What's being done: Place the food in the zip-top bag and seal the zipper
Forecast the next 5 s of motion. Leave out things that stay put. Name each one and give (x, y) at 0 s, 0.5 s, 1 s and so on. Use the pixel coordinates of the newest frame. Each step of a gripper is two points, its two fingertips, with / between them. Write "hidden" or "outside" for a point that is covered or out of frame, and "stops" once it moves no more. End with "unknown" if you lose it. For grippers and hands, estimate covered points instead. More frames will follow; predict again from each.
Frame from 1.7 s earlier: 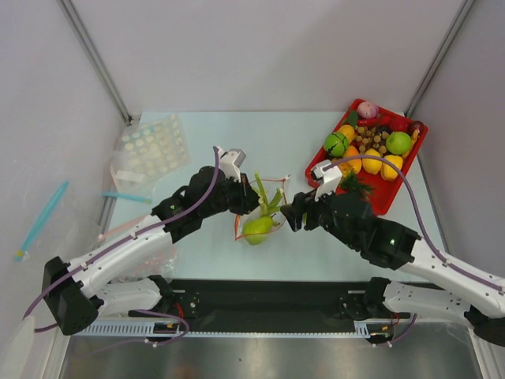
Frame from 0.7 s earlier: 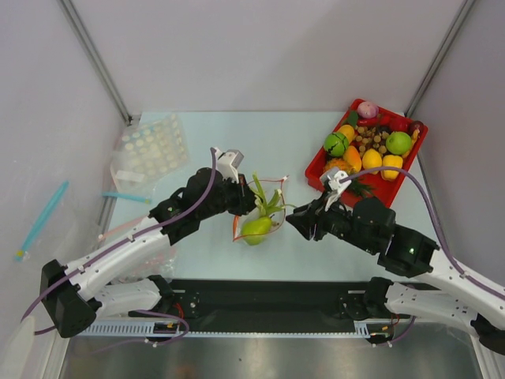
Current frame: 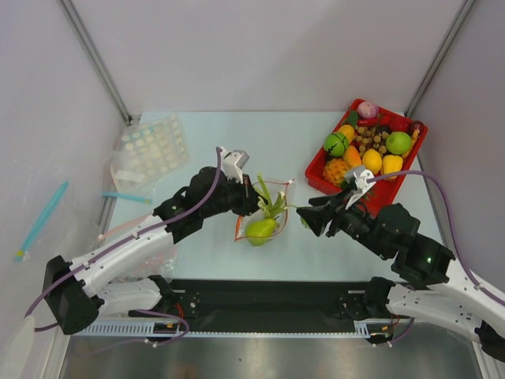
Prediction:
clear zip-top bag with red zipper: (264, 212) (265, 224) (266, 235) (255, 237) (246, 240) (242, 247) (239, 248) (242, 240) stops
green pear: (260, 231) (260, 239) (258, 248) (245, 248) (235, 253) (233, 261) (232, 262) (237, 260) (237, 260) (237, 259) (235, 254)
celery stalk: (272, 203) (276, 219) (275, 234) (266, 234) (258, 238) (257, 243) (258, 243) (260, 236) (259, 231) (259, 229) (265, 227)
purple eggplant: hidden hidden hidden (249, 252) (248, 257) (247, 265) (244, 266) (249, 261) (250, 259) stops
robot's left gripper: (267, 201)/(267, 201) (276, 214)/(276, 214) (279, 221)/(279, 222) (263, 218)/(264, 218) (256, 225)/(257, 225) (250, 234)/(250, 234) (246, 229)/(252, 234) (236, 200)/(250, 218) (240, 202)/(254, 223) (247, 206)/(263, 222) (259, 210)/(271, 223)
robot's right gripper: (297, 208)/(308, 200) (310, 200)/(325, 192) (289, 221)/(302, 200) (296, 230)/(307, 204) (282, 247)/(286, 221) (270, 247)/(271, 235) (271, 232)/(271, 232) (275, 221)/(275, 220) stops

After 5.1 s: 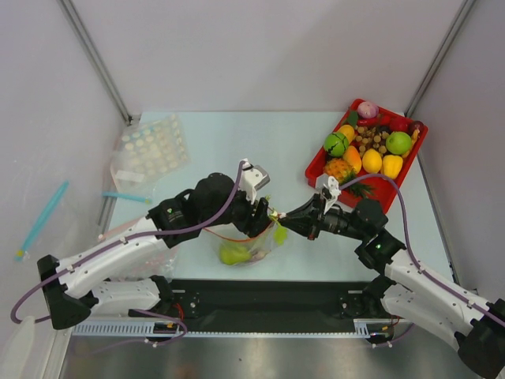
clear zip-top bag with red zipper: (244, 236) (249, 235) (256, 235) (260, 235) (262, 235) (266, 235) (276, 236) (277, 235) (287, 237) (284, 239) (281, 239)
green pear: (234, 253) (234, 251) (238, 252) (243, 254) (245, 253) (246, 254) (260, 256) (259, 255) (272, 257) (267, 262) (262, 261)
celery stalk: (266, 227) (269, 226) (273, 230) (279, 230) (281, 233) (286, 237) (295, 239) (297, 238) (306, 238) (305, 237) (302, 238)
robot's left gripper: (261, 211)/(273, 223) (269, 213)/(278, 222) (282, 223)/(284, 225) (289, 226)/(291, 228) (291, 236)/(293, 238) (291, 238)/(292, 240) (303, 245)/(305, 248) (301, 243)/(303, 245) (314, 243)/(316, 245) (299, 241)/(306, 250) (293, 243)/(298, 251)
robot's right gripper: (278, 219)/(278, 219) (279, 220)/(279, 219) (282, 219)/(282, 219) (291, 216)/(291, 215) (295, 219)/(296, 219) (302, 219)/(302, 219) (305, 222)/(306, 222) (310, 217)/(310, 216) (315, 214)/(315, 214) (312, 212)/(312, 212) (308, 213)/(308, 213)

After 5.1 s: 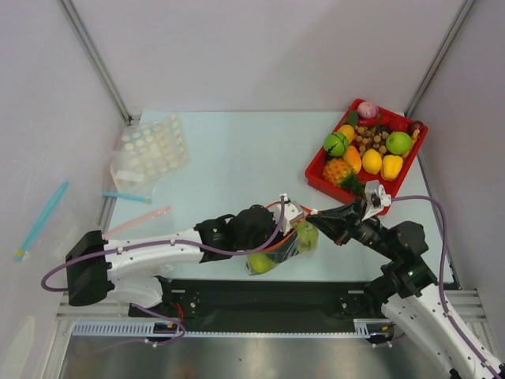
clear zip-top bag with red zipper: (280, 239) (275, 239) (274, 241) (270, 244) (271, 232) (271, 234) (275, 234) (275, 235) (273, 237) stops
green pear: (261, 261) (255, 261) (258, 262) (253, 264) (263, 249) stops
celery stalk: (301, 238) (298, 238) (297, 238) (294, 241) (294, 230) (295, 234) (298, 238) (298, 240) stops
purple eggplant: hidden hidden hidden (263, 263) (276, 247) (273, 249) (272, 252) (272, 254) stops
robot's left gripper: (291, 242)/(298, 252) (286, 239)/(293, 249) (286, 234)/(291, 241) (278, 227)/(287, 240) (271, 219)/(279, 230) (281, 207)/(286, 216) (290, 214)/(291, 215) (289, 217)/(289, 218) (288, 217)/(288, 217) (277, 207)/(284, 215) (284, 204)/(292, 220)
robot's right gripper: (308, 213)/(308, 213) (305, 212)/(305, 212) (302, 213)/(302, 213) (300, 213)/(300, 213) (299, 213)/(299, 213) (298, 214)/(298, 214) (298, 214)/(298, 214) (297, 216)/(297, 216) (292, 218)/(292, 218) stops

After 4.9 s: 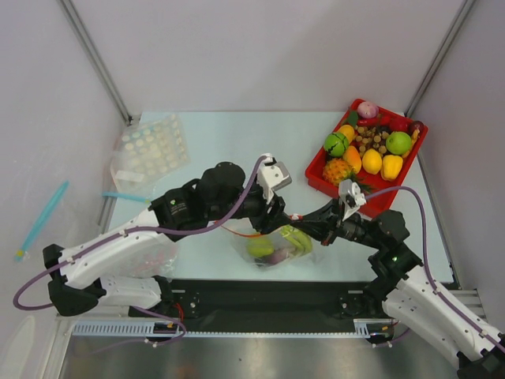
clear zip-top bag with red zipper: (271, 240) (269, 241) (269, 241) (270, 241) (272, 242) (283, 239) (300, 234) (317, 228) (328, 221) (338, 213) (349, 201)
green pear: (260, 247) (260, 246) (260, 246) (262, 245) (264, 246) (271, 246) (284, 245) (298, 243) (305, 232) (311, 222) (322, 203)
celery stalk: (294, 241) (294, 242) (294, 242) (295, 242) (298, 242) (310, 238) (324, 233) (339, 227) (347, 224) (355, 220) (361, 215)
purple eggplant: (275, 257) (275, 257) (275, 257) (275, 258) (278, 259) (287, 258) (299, 256) (311, 252) (315, 243) (319, 234) (330, 218)
robot's left gripper: (283, 204)/(292, 220) (292, 207)/(295, 219) (294, 212)/(296, 222) (294, 223)/(294, 223) (296, 220)/(296, 220) (293, 218)/(293, 218) (288, 218)/(288, 218) (287, 219)/(287, 219) (289, 216)/(289, 216) (295, 192)/(295, 192) (310, 166)/(310, 166)
robot's right gripper: (290, 221)/(290, 221) (289, 225)/(289, 225) (288, 226)/(288, 226) (289, 226)/(289, 226) (295, 222)/(295, 222) (307, 213)/(307, 213) (326, 200)/(326, 200) (356, 194)/(356, 194) (376, 199)/(376, 199) (384, 197)/(384, 197) (394, 194)/(394, 194)

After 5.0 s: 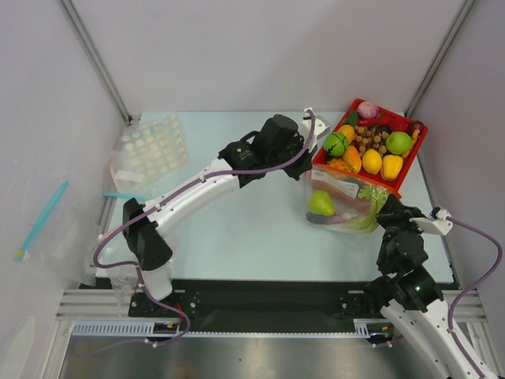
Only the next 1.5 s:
clear zip-top bag with red zipper: (349, 202) (359, 194) (363, 211) (365, 217)
green pear: (321, 203) (337, 198) (342, 205) (346, 209)
celery stalk: (361, 215) (359, 220) (357, 236) (355, 241)
purple eggplant: (330, 218) (339, 214) (340, 219) (343, 223)
robot's left gripper: (310, 166)/(310, 166) (268, 167)/(293, 178) (228, 197)/(250, 207) (234, 197)/(256, 208)
robot's right gripper: (394, 195)/(394, 195) (381, 174)/(402, 195) (346, 172)/(369, 184) (342, 180)/(367, 189)

